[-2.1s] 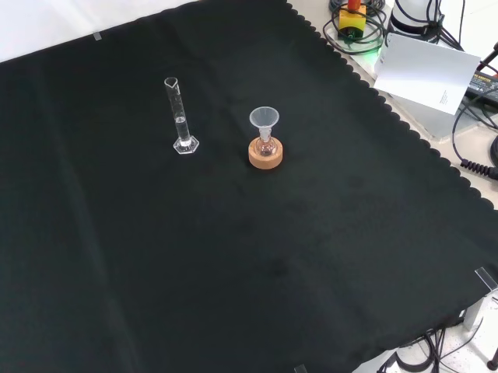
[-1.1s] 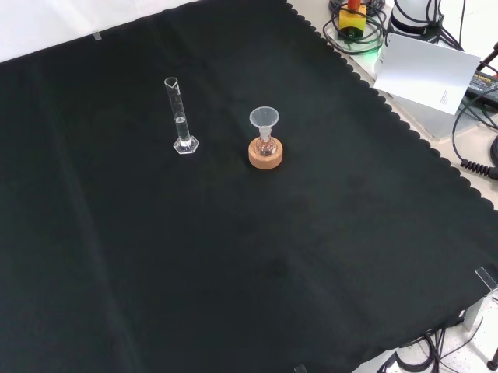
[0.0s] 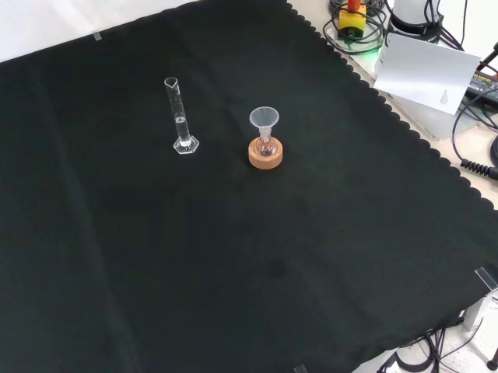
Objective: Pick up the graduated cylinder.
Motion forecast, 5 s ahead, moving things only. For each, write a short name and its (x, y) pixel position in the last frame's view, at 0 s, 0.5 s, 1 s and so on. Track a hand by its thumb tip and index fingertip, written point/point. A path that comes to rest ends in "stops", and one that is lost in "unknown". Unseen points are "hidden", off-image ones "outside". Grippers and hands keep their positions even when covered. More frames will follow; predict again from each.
five-fingered robot hand: outside outside (191, 37)/(140, 24) (188, 26)/(138, 10) outside (198, 60)/(150, 47) (202, 77)/(151, 66) (200, 89)/(149, 80) (195, 97)/(146, 90) (194, 104)/(147, 98) (194, 110)/(149, 105)

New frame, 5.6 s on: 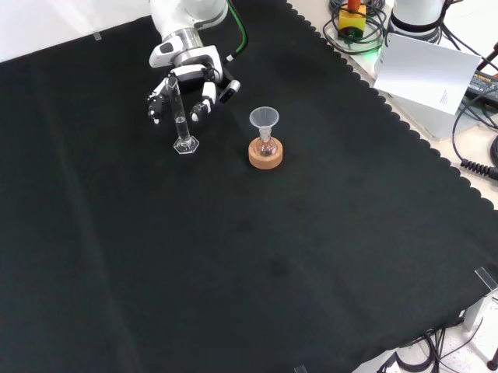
clear graduated cylinder: (180, 117) (180, 117) (180, 117) (180, 117) (180, 117) (180, 117) (180, 117) (180, 117) (181, 117) (184, 115) (183, 107)
five-fingered robot hand: (195, 117)/(152, 114) (191, 115)/(151, 114) (188, 113)/(150, 114) (190, 117)/(152, 120) (193, 122)/(154, 125) (193, 122)/(155, 124) (193, 120)/(156, 122) (191, 119)/(160, 122) (191, 120)/(165, 122) (192, 122)/(171, 122) (192, 115)/(171, 115)

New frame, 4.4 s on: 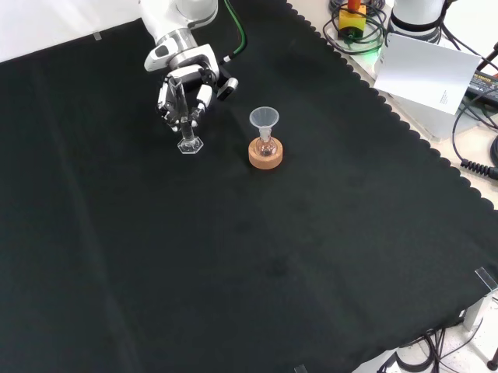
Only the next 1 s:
clear graduated cylinder: (184, 117) (183, 110) (184, 96)
five-fingered robot hand: (192, 123)/(171, 123) (191, 117)/(171, 117) (193, 106)/(172, 103)

